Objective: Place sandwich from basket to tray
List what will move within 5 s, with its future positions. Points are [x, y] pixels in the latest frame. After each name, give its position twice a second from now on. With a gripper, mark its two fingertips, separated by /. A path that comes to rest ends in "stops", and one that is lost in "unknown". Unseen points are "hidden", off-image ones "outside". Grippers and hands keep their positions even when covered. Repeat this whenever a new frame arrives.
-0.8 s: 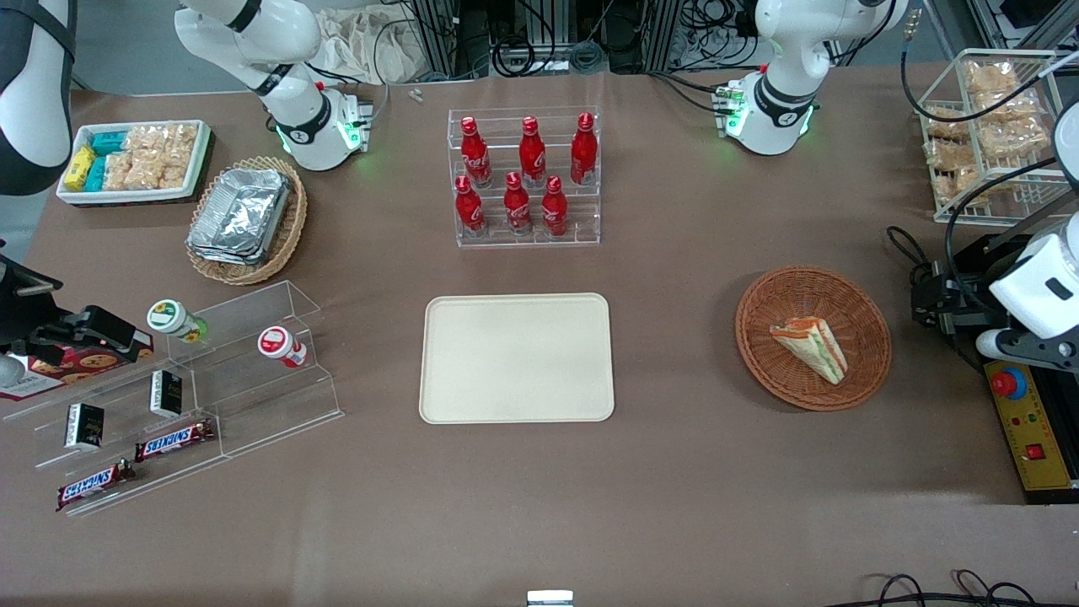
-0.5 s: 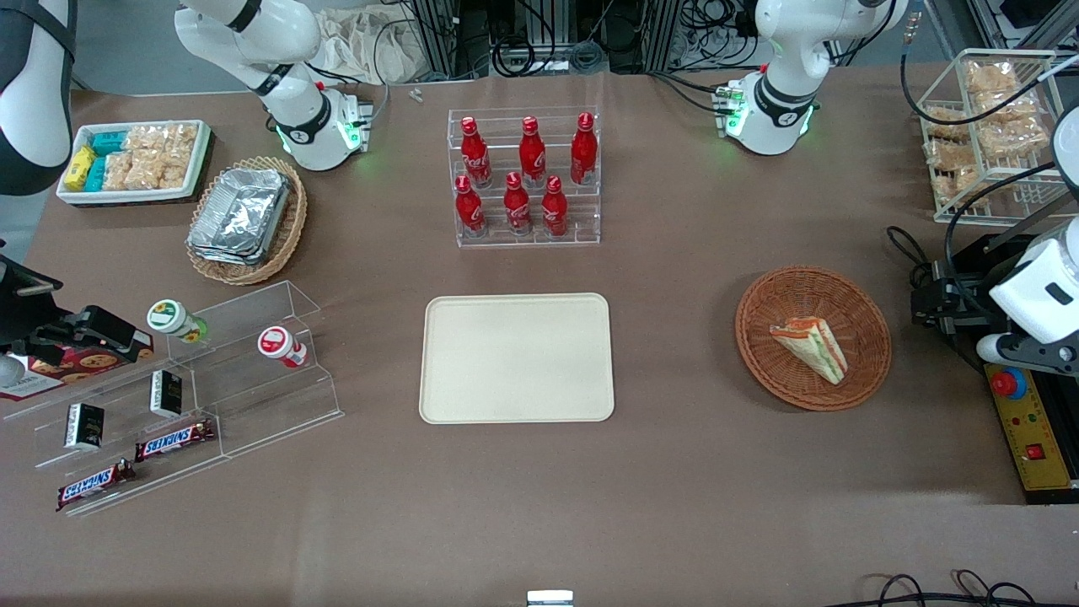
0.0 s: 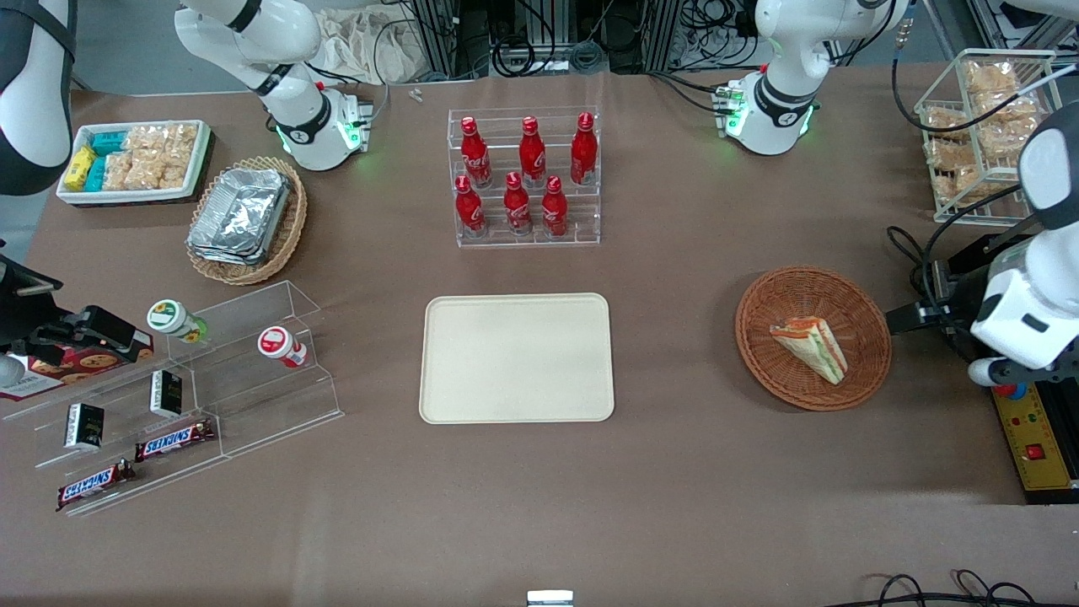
wrapped triangular sandwich: [813, 347] [813, 347] [813, 347] [813, 348] [815, 350] [817, 352] [786, 345] [734, 333] [700, 325] hidden hidden
gripper: [891, 330]/[954, 321] [849, 350]/[888, 316] [818, 346]/[845, 309] [812, 341]/[836, 305] [808, 350]/[826, 318] [810, 356]/[816, 343] [826, 339]/[831, 332] [776, 307]/[785, 302] [657, 316]/[666, 315] [606, 336]/[614, 336] [589, 342]/[597, 341]

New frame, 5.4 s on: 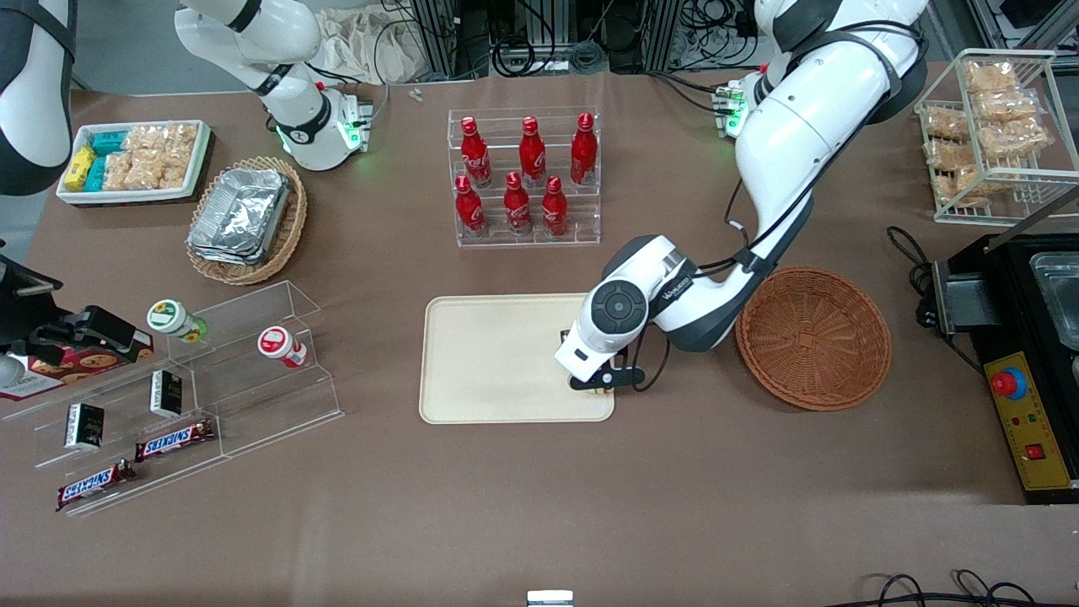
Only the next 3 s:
gripper: [590, 344]/[597, 343] [585, 350]/[591, 349] [583, 352]/[594, 350] [573, 363]/[617, 357] [648, 363]/[702, 349] [794, 315]/[860, 313] [871, 295]/[937, 300]

